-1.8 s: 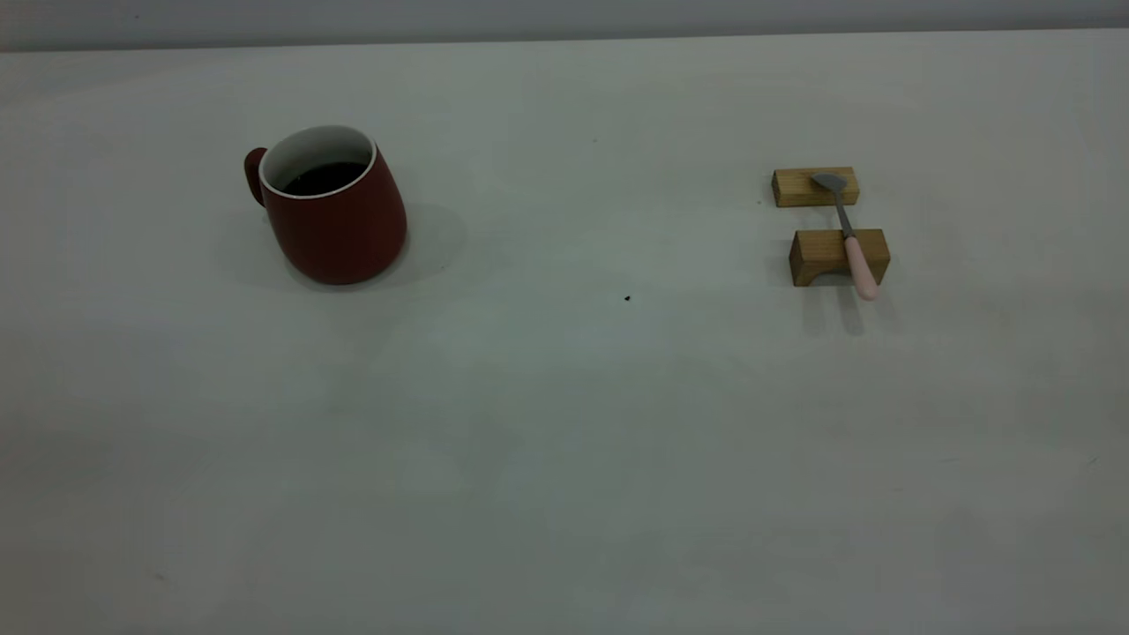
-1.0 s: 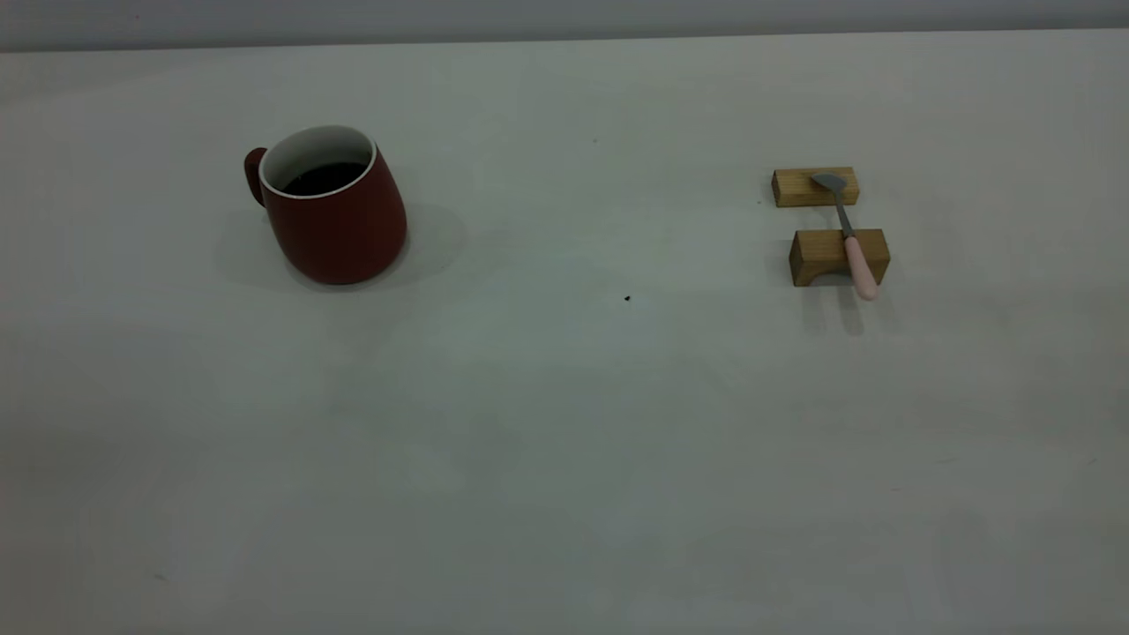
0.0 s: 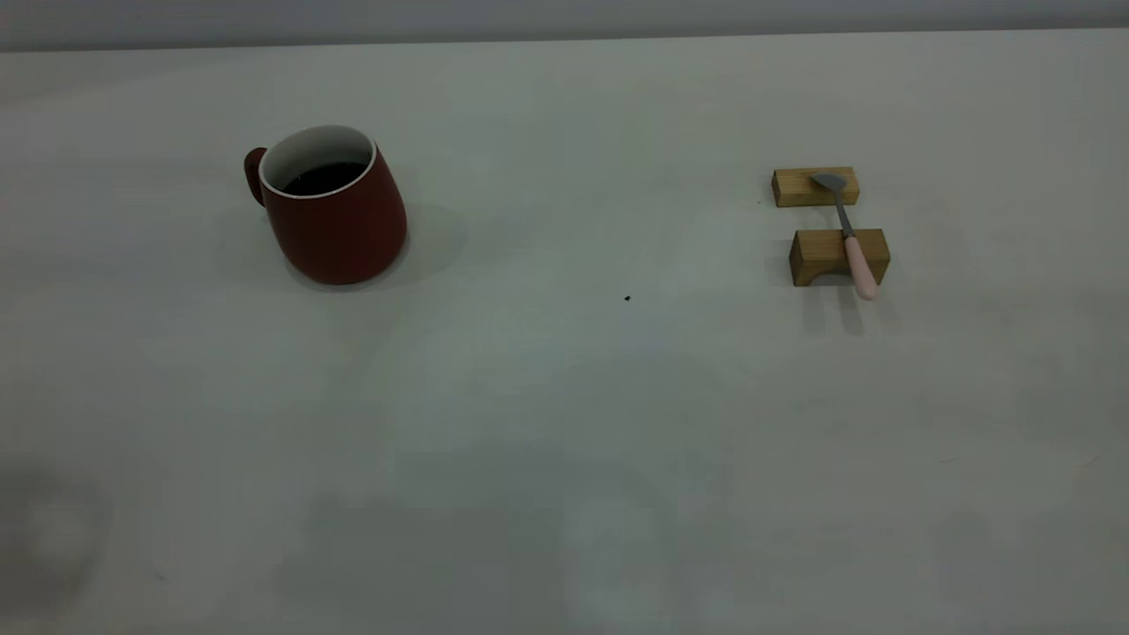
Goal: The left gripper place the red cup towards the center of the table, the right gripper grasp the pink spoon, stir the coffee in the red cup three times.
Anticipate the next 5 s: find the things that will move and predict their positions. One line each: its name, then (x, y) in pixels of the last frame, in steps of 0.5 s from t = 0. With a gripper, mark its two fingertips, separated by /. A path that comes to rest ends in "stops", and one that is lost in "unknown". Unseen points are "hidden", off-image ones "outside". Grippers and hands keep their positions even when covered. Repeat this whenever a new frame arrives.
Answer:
red cup: (330, 205) (330, 205) (330, 205) (330, 204) (363, 203) (442, 206) (528, 202) (563, 201) stops
robot's left gripper: outside (56, 64)/(104, 76) (187, 78)/(205, 99) (243, 131)/(237, 156) (282, 145)/(274, 171) (372, 168)/(370, 194) (477, 166)/(480, 194) (454, 162)/(456, 191) (370, 104)/(373, 131) outside outside

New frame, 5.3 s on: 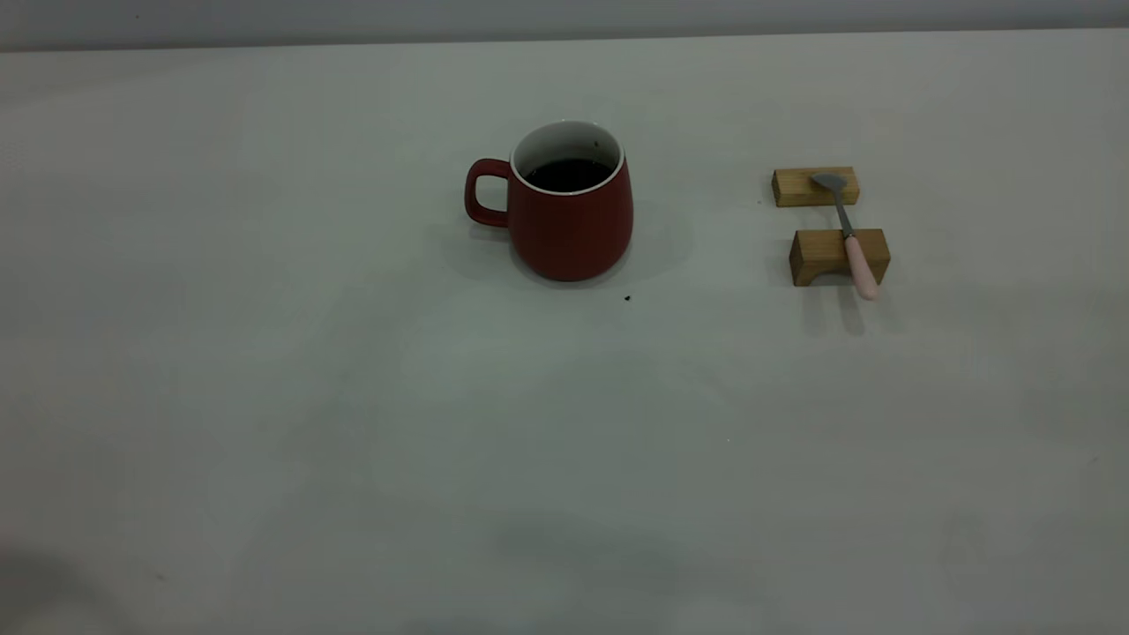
pink-handled spoon: (849, 236) (849, 236) (849, 236) (849, 236) (849, 236) (849, 236) (849, 236) (849, 236) (849, 236) (811, 126) hidden
robot's right gripper: outside outside outside outside outside (901, 193)/(982, 181) (848, 241)/(924, 235) (823, 279)/(894, 274) (822, 304)/(874, 300) (850, 225)/(867, 224) (559, 33)/(573, 51)

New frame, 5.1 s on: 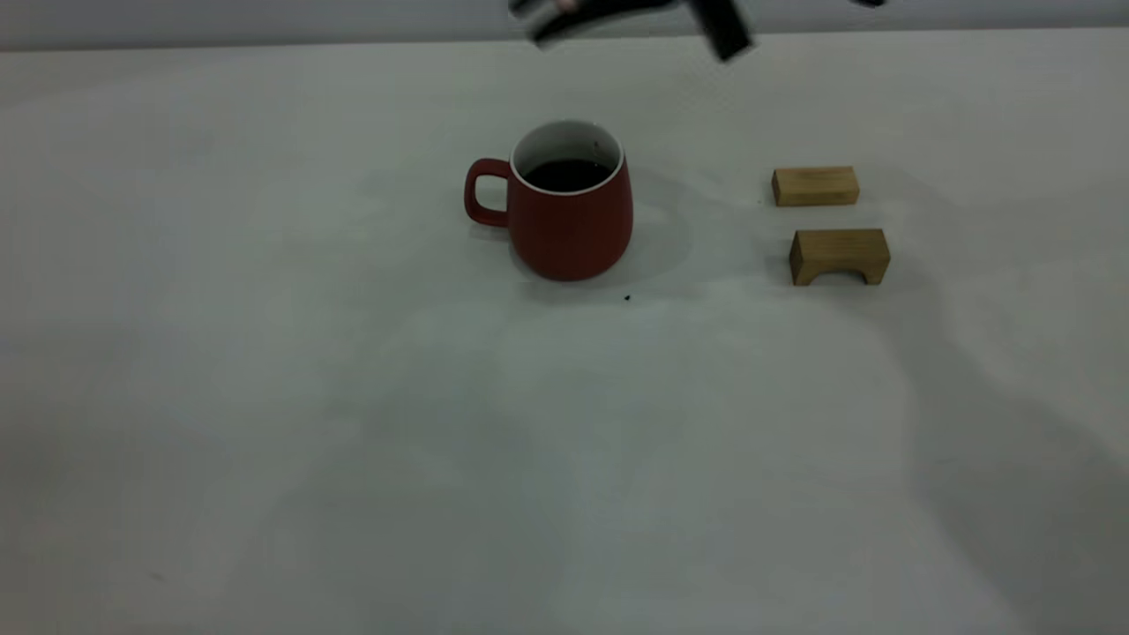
pink-handled spoon: hidden (526, 2) (536, 23) (599, 103) (538, 126) (561, 132) (553, 129) (560, 121) (571, 113) (559, 113) (557, 133)
robot's right gripper: (522, 1)/(535, 21) outside outside (561, 34)/(562, 47) (477, 61)/(476, 74) (536, 54)/(535, 66) (489, 67)/(488, 78) (553, 51)/(552, 62) (502, 48)/(500, 59) (551, 41)/(551, 53) (520, 68)/(520, 81)

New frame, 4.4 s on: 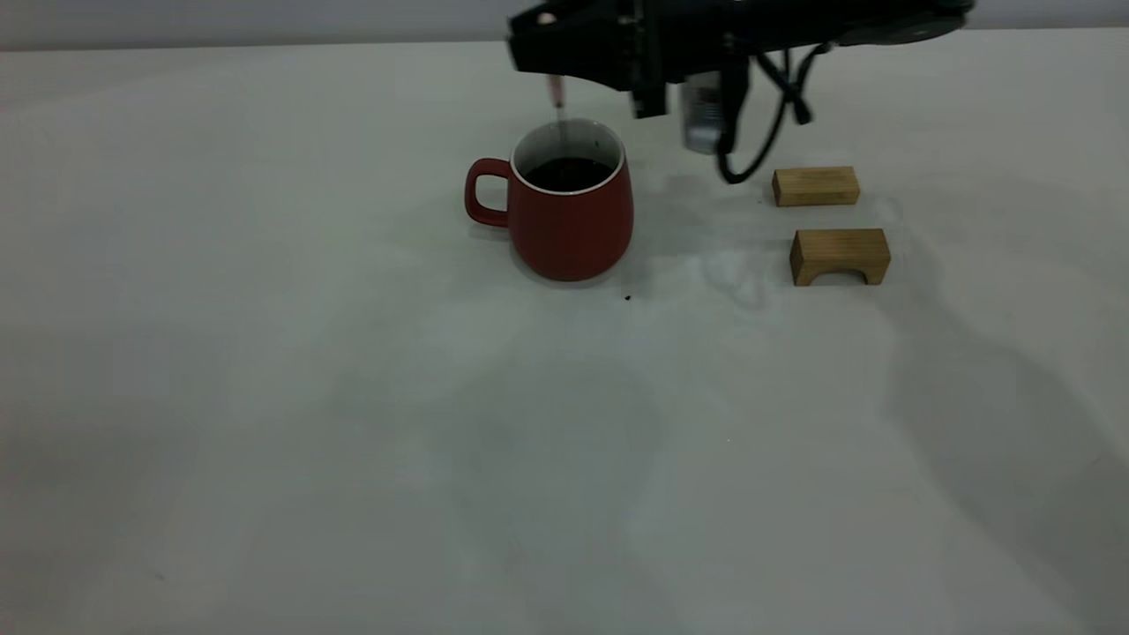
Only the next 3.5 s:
pink-handled spoon: (559, 109) (557, 129) (556, 148) (535, 157) (553, 146) (536, 155) stops
robot's right gripper: (531, 37)/(529, 49) (537, 61)/(537, 74) (516, 80)/(516, 93) (533, 107)/(569, 184) (713, 67)/(789, 98) outside outside outside

